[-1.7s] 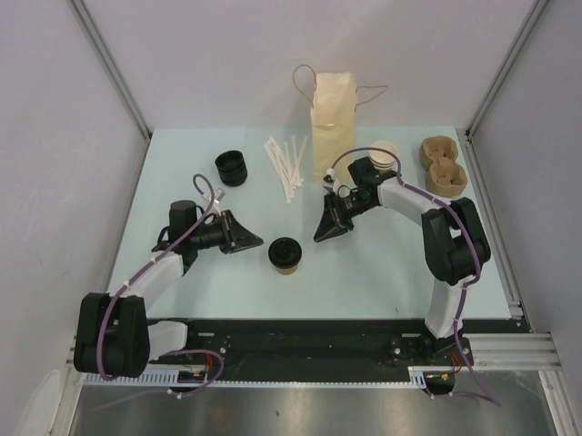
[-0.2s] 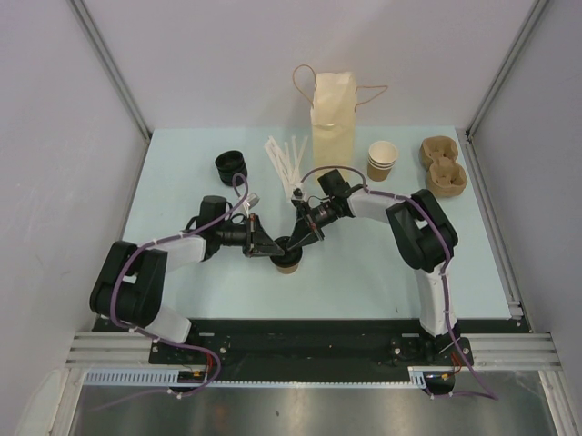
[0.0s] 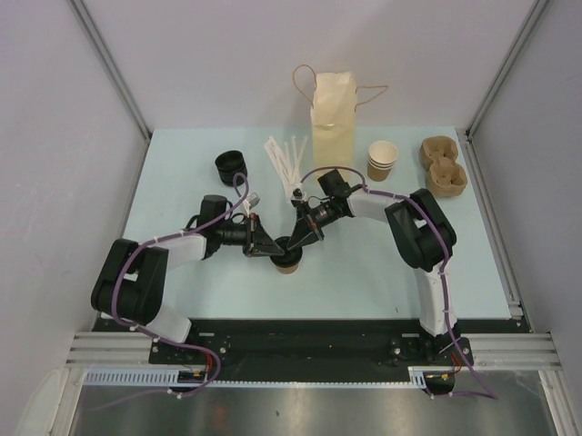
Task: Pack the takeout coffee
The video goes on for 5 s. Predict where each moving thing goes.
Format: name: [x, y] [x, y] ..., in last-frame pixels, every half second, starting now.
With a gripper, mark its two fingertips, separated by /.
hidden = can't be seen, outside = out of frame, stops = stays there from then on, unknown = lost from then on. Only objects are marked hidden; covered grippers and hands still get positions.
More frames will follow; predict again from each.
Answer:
robot's left gripper: [283, 253]/[283, 253] [286, 244]/[286, 244] [273, 240]/[277, 240] [273, 236]/[282, 242] [282, 239]/[292, 248] [283, 240]/[292, 250] [283, 244]/[291, 252] [284, 244]/[291, 251] [286, 243]/[292, 250] [287, 243]/[293, 250] [292, 244]/[298, 252]
robot's right gripper: [289, 249]/[289, 249] [283, 239]/[283, 239] [292, 234]/[294, 234] [298, 240]/[302, 241] [300, 244]/[304, 245] [302, 246]/[305, 247] [301, 247]/[302, 248] [301, 248]/[302, 248] [303, 246]/[304, 246] [304, 246]/[306, 246] [310, 246]/[312, 246]

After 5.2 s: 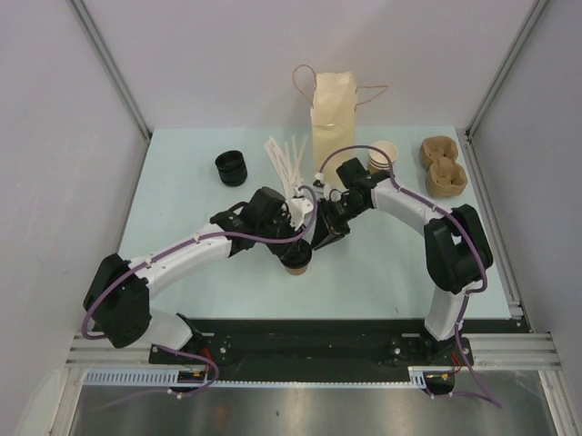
coffee cup with black lid: [296, 256] [296, 256] [296, 257] [296, 257] [296, 257] [296, 257] [292, 255] [268, 240] [244, 228] [220, 216] [219, 216]
robot's left gripper: [292, 244]/[298, 252] [293, 245]/[298, 252] [289, 243]/[299, 256] [284, 232]/[303, 255] [286, 237]/[304, 259] [288, 238]/[306, 259] [290, 241]/[306, 260] [263, 228]/[281, 243] [209, 204]/[231, 212] [205, 204]/[229, 212] [202, 189]/[228, 197]
robot's right gripper: [311, 248]/[313, 248] [312, 259]/[313, 259] [312, 247]/[317, 248] [316, 232]/[330, 238] [320, 227]/[335, 233] [320, 226]/[335, 233] [321, 225]/[336, 232] [322, 223]/[337, 230] [324, 221]/[340, 228] [326, 215]/[341, 222] [334, 199]/[350, 206]

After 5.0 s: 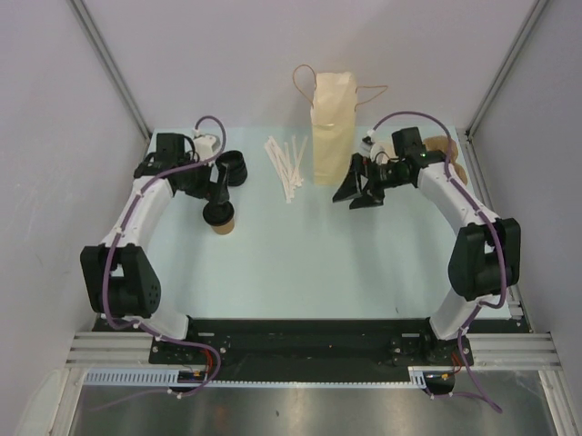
robot's left gripper: [202, 189]/[228, 197] [190, 162]/[220, 177] [215, 185]/[241, 200] [217, 183]/[243, 197] stops
robot's right gripper: [334, 199]/[350, 206] [442, 157]/[459, 165] [432, 169]/[449, 169] [431, 173]/[445, 172] [428, 171]/[441, 171] [427, 170]/[438, 170] [428, 171]/[439, 170] [430, 172]/[438, 171] [434, 170]/[435, 170] [438, 168]/[438, 168] [448, 161]/[448, 161]

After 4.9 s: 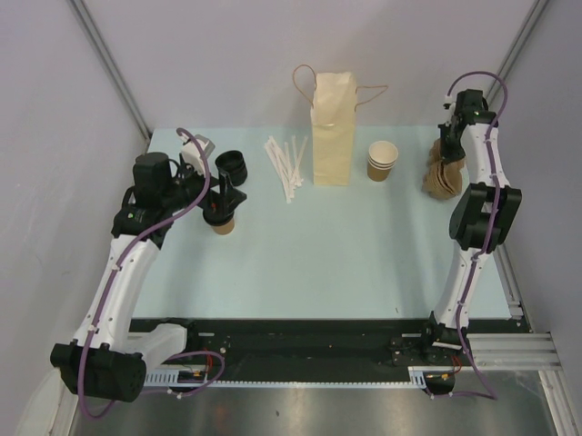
single brown cup carrier: [448, 165] [445, 162] [440, 154] [431, 158] [413, 178] [350, 252] [328, 269] [318, 270] [317, 268] [280, 221] [212, 180]
stack of brown cup carriers: [441, 171] [436, 170] [428, 169] stops
robot's left gripper: [220, 182]/[246, 195] [221, 182]/[246, 195] [222, 183]/[247, 195] [219, 185]/[244, 196] [222, 193]/[243, 209] [232, 201]/[242, 238] [270, 246]/[264, 274] [285, 259]/[280, 280] [289, 269]/[289, 272] [270, 242]/[270, 242] [173, 179]/[173, 179]
robot's right gripper: [446, 162]/[446, 162] [447, 159]/[447, 159] [448, 150]/[448, 150] [448, 147]/[448, 147] [426, 174]/[426, 174] [365, 242]/[365, 242] [347, 262]/[347, 262] [337, 259]/[337, 259] [332, 255]/[332, 255] [332, 254]/[334, 213] [341, 226]/[355, 186]

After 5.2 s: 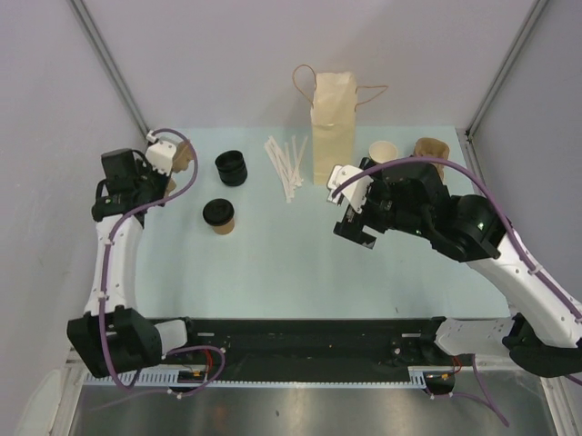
single brown cup carrier: [176, 169] [177, 200] [179, 205] [181, 210] stops
paper bag with handles: [333, 129] [333, 129] [333, 129] [333, 129] [333, 129] [333, 129] [333, 129] [334, 129] [338, 141] [347, 166] [351, 194]
robot's left gripper: [162, 186]/[162, 186] [168, 212]/[168, 212] [167, 216]/[188, 222] [149, 180]/[184, 192] [171, 171]/[203, 189] [178, 165]/[206, 179] [176, 167]/[206, 183] [173, 164]/[204, 179] [174, 165]/[204, 179] [174, 164]/[204, 178] [182, 169]/[210, 182]
robot's right gripper: [346, 224]/[361, 185] [353, 223]/[371, 186] [360, 217]/[382, 181] [379, 174]/[413, 148] [376, 92]/[404, 85] [356, 120]/[372, 118] [359, 111]/[374, 110] [352, 112]/[362, 113] [358, 116]/[358, 116] [369, 145]/[369, 145] [374, 200]/[374, 200]

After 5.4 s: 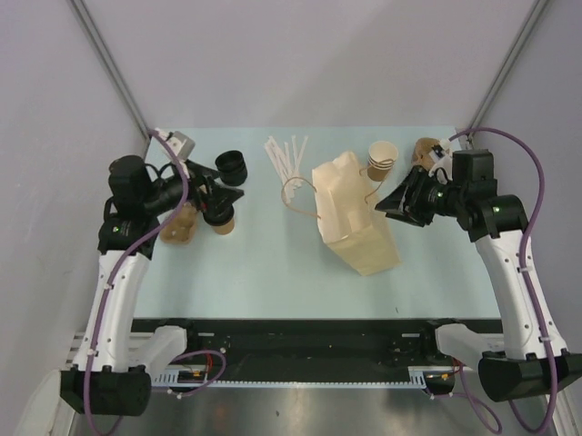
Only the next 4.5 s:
paper bag with handles: [355, 215] [320, 235] [352, 245] [345, 256] [339, 257] [327, 258] [316, 249] [307, 224] stops
robot's left gripper: [222, 174]/[243, 190] [283, 207]/[295, 208] [324, 200]/[331, 207] [316, 190]/[323, 196] [209, 165]/[228, 168] [202, 182]/[220, 182] [201, 181]/[219, 179] [200, 173]/[217, 171] [196, 175]/[217, 173] [165, 161]/[192, 167]
robot's right gripper: [377, 206]/[386, 213] [386, 206]/[395, 211] [381, 206]/[393, 212] [345, 217]/[357, 216] [289, 263]/[303, 248] [270, 271]/[280, 260] [252, 218]/[252, 218] [324, 199]/[324, 199] [364, 220]/[368, 219] [380, 185]/[399, 179]

